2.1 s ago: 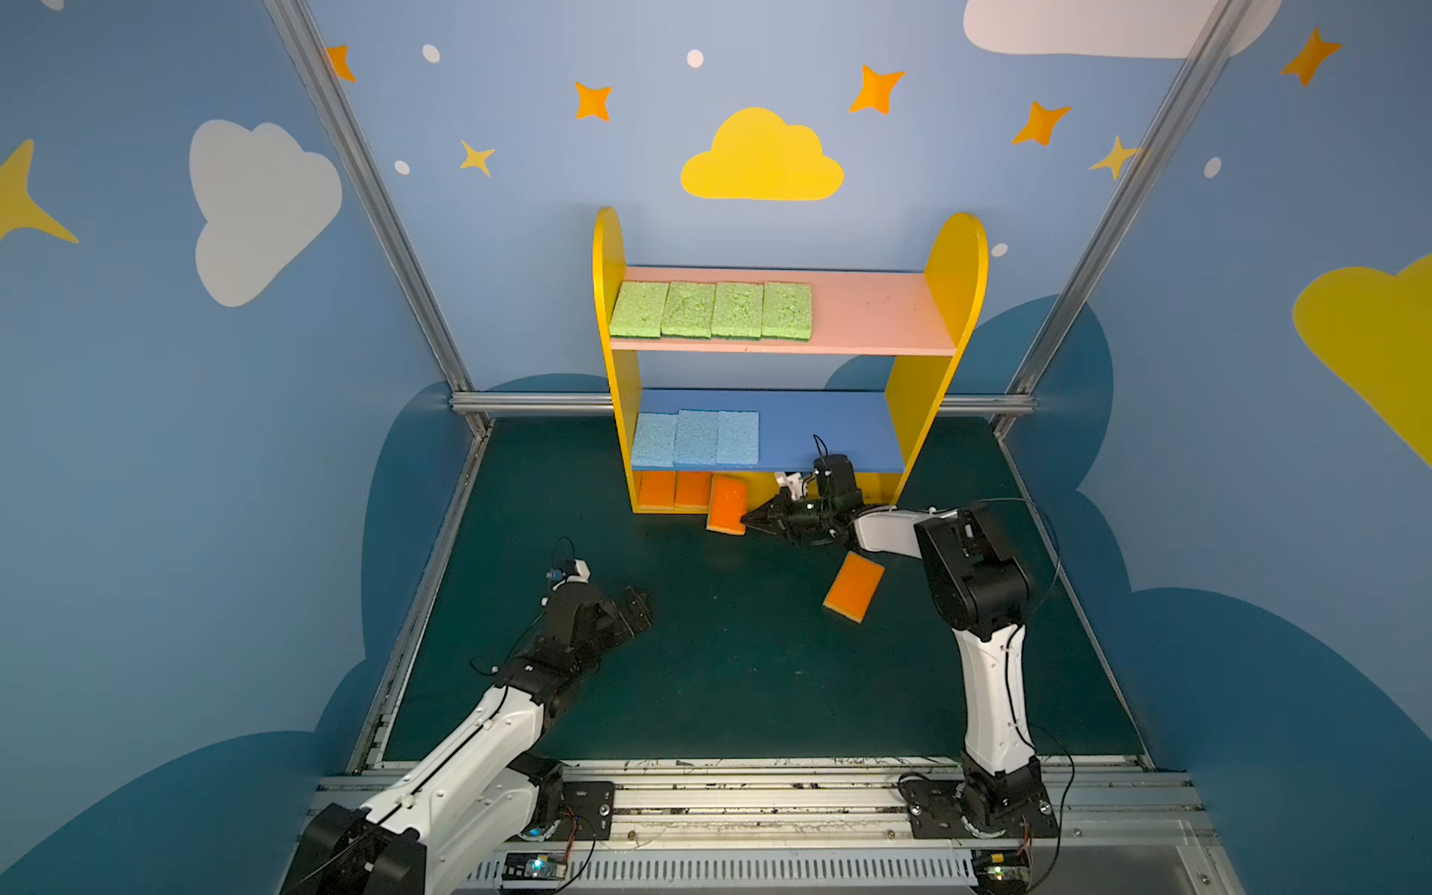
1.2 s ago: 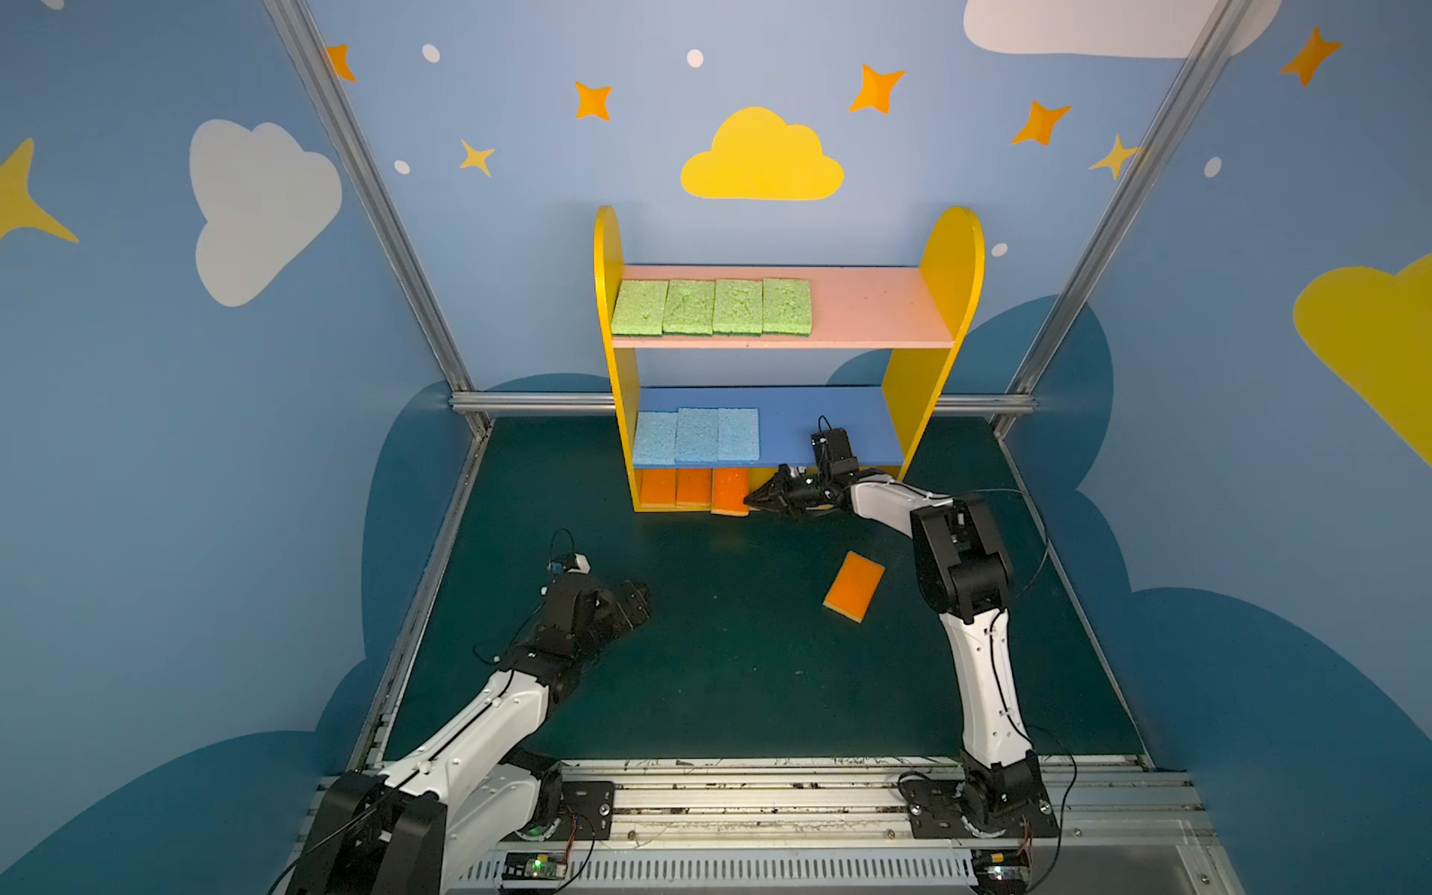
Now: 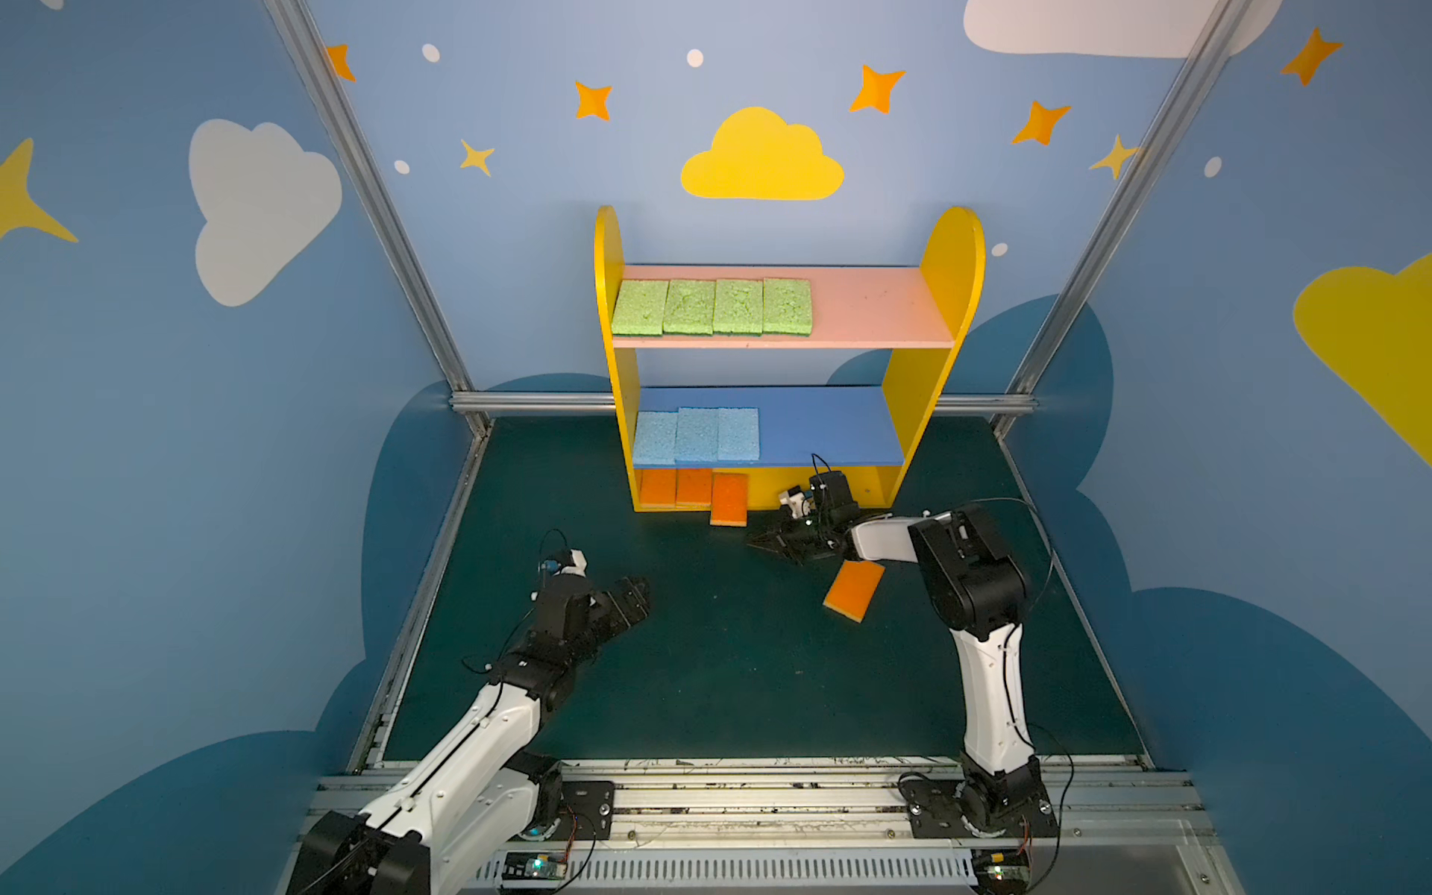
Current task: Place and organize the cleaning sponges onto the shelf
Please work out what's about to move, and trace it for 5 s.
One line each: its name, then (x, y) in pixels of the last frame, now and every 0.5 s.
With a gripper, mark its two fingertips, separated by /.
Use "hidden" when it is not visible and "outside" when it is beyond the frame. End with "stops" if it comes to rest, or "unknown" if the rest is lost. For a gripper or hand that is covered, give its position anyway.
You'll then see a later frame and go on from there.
right gripper: (747, 544)/(754, 528) (745, 537)/(752, 521) (739, 527)/(747, 513) (735, 521)/(742, 507) (734, 518)/(741, 506) (734, 518)/(741, 507) (738, 516)/(741, 503) (741, 515)/(741, 499) (743, 512)/(745, 499) (750, 512)/(753, 501) (752, 501)/(754, 488)

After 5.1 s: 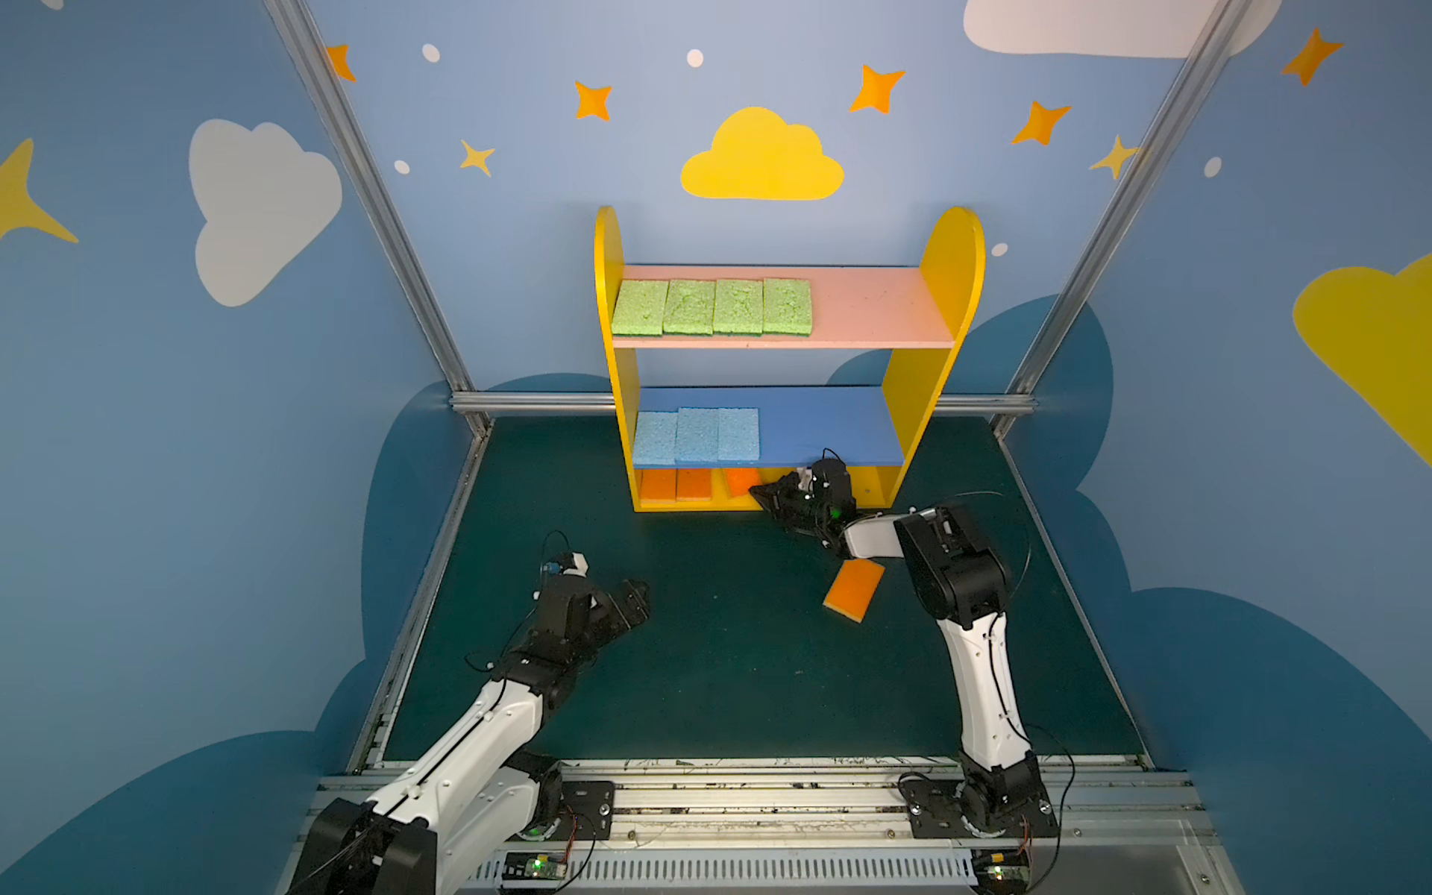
left gripper: (651, 606)/(640, 584) (651, 606)/(642, 584) (651, 606)/(642, 584) (651, 606)/(642, 584) (653, 608)/(642, 586) (653, 609)/(642, 586) (653, 609)/(642, 586) (653, 609)/(642, 586) (654, 609)/(645, 587) (657, 611)/(648, 588) (724, 605)/(719, 582)
right gripper: (752, 499)/(754, 486) (753, 496)/(752, 482) (758, 507)/(754, 490) (761, 497)/(758, 484) (761, 490)/(756, 477) (760, 492)/(759, 479) (759, 494)/(763, 481) (753, 499)/(756, 486) (748, 500)/(753, 487) (742, 495)/(748, 484) (803, 517)/(805, 501)

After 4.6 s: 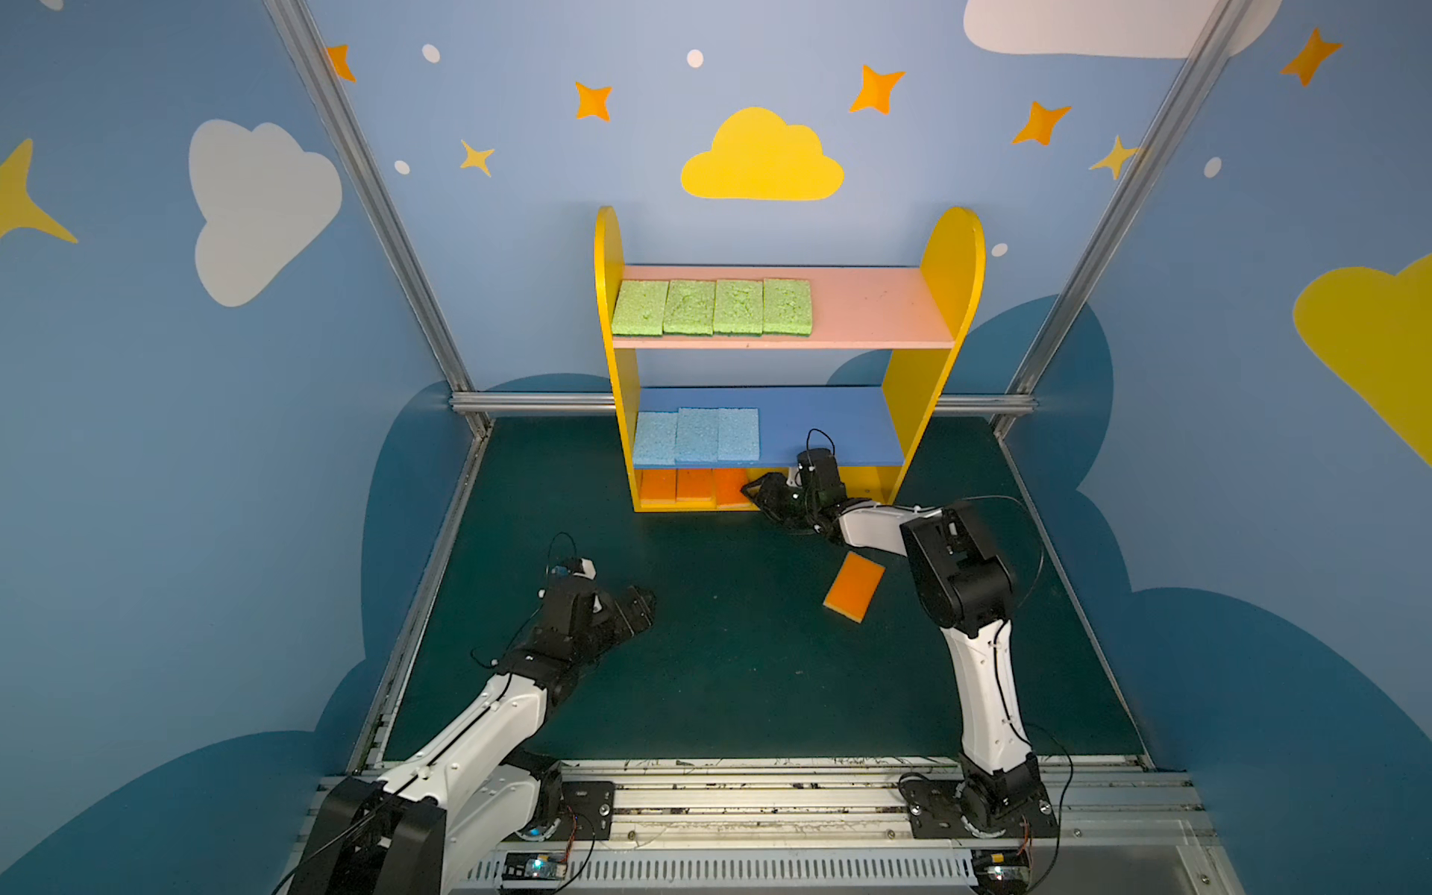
orange sponge: (855, 586) (855, 586) (855, 586) (855, 586) (815, 575) (749, 556) (732, 544) (731, 538) (738, 535) (753, 508) (762, 493)
left gripper: (658, 611)/(649, 588) (740, 603)/(737, 581) (822, 596)/(824, 573) (847, 593)/(849, 581) (805, 583)/(808, 575) (738, 569)/(741, 560) (721, 557)/(723, 550) (718, 556)/(721, 544) (722, 561)/(727, 540) (710, 585)/(700, 562) (701, 586)/(692, 564)
right gripper: (741, 494)/(747, 483) (819, 523)/(820, 506) (897, 551)/(893, 529) (906, 563)/(901, 541) (862, 567)/(860, 546) (788, 568)/(788, 550) (750, 559)/(749, 549) (746, 551)/(746, 544) (751, 548)/(751, 542) (766, 521)/(766, 514) (774, 504)/(776, 498)

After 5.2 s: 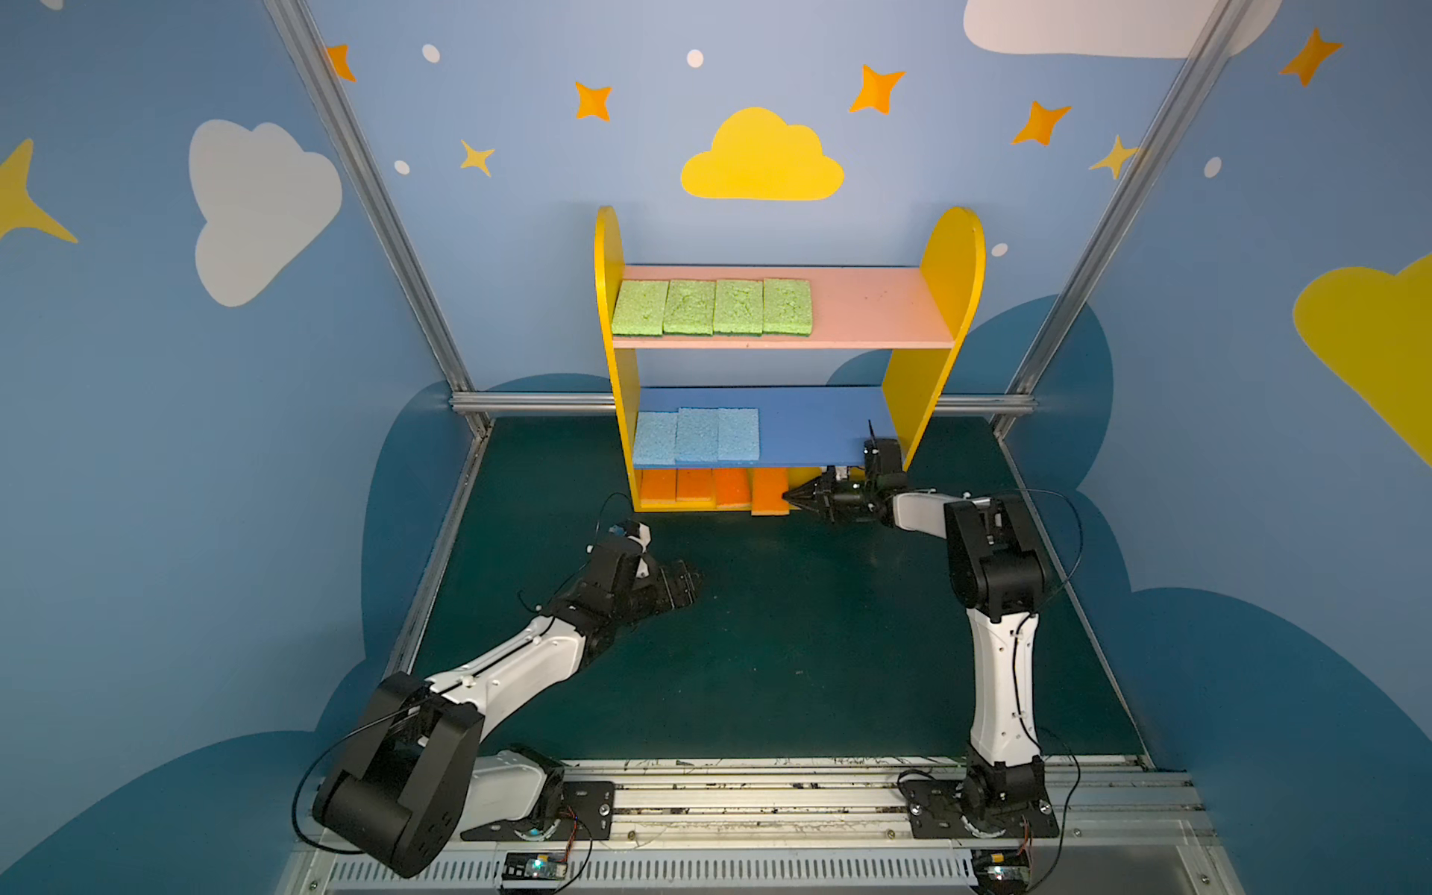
right gripper: (783, 499)/(783, 492) (781, 497)/(783, 490) (781, 497)/(783, 490) (781, 495)/(781, 488) (789, 501)/(791, 494) (790, 497)/(792, 490) (795, 507)/(791, 491) (803, 526)/(794, 503) (804, 531)/(798, 510) (798, 528)/(793, 509) (792, 526)/(787, 509)

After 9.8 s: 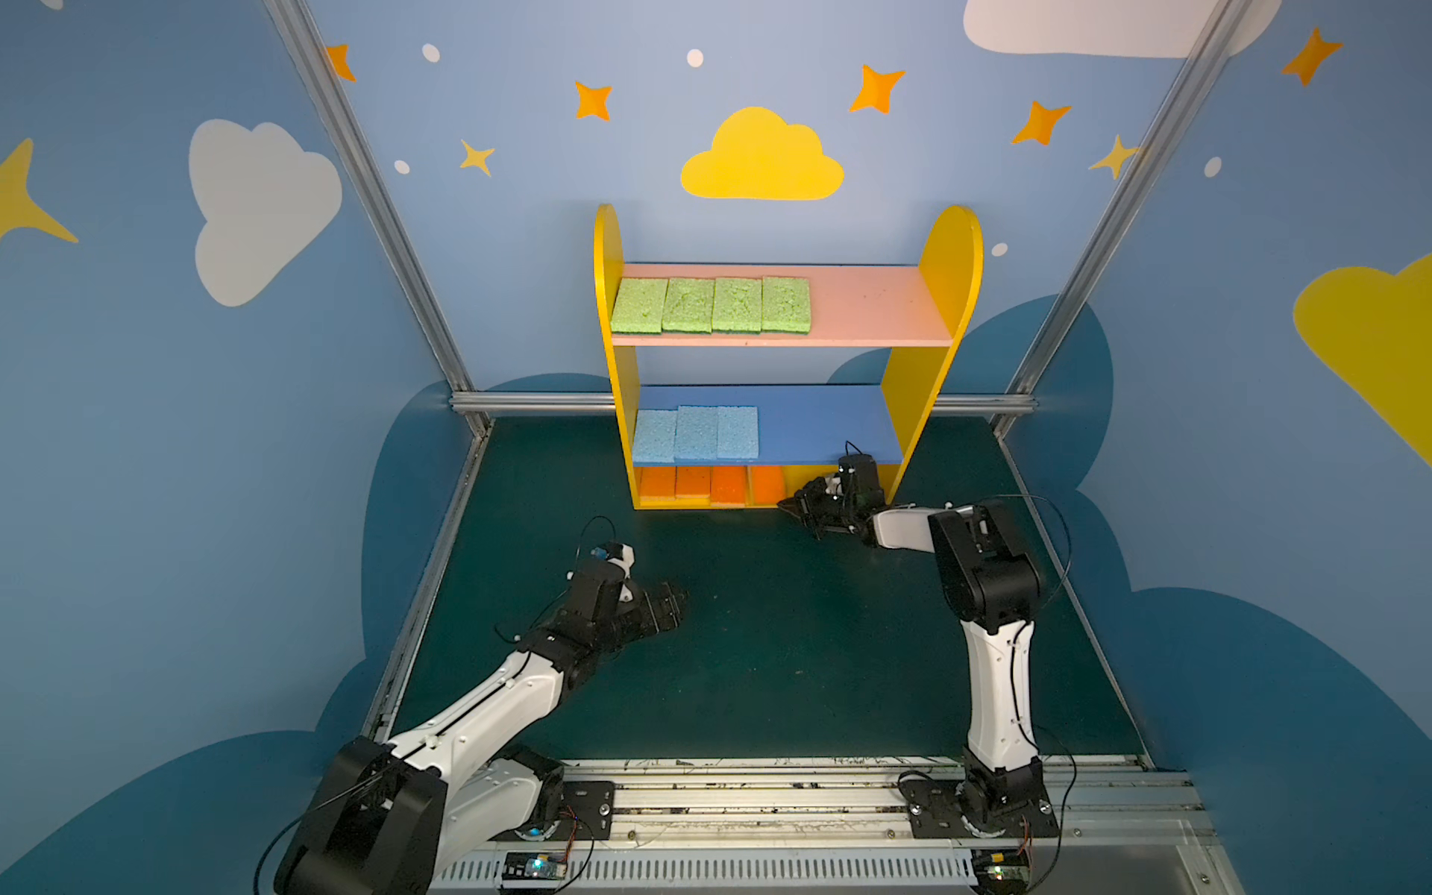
left gripper: (685, 609)/(676, 586) (685, 611)/(676, 588) (685, 615)/(676, 593) (680, 613)/(669, 591) (649, 613)/(642, 588) (627, 627)/(620, 595) (616, 611)/(612, 578) (614, 574)/(613, 546) (606, 573)/(606, 546) (603, 583)/(603, 557) (615, 597)/(615, 573)
right gripper: (779, 508)/(783, 499) (779, 506)/(783, 497) (779, 512)/(774, 497) (790, 515)/(785, 497) (830, 530)/(826, 512) (881, 604)/(878, 573) (907, 616)/(908, 584) (916, 587)/(923, 562) stops

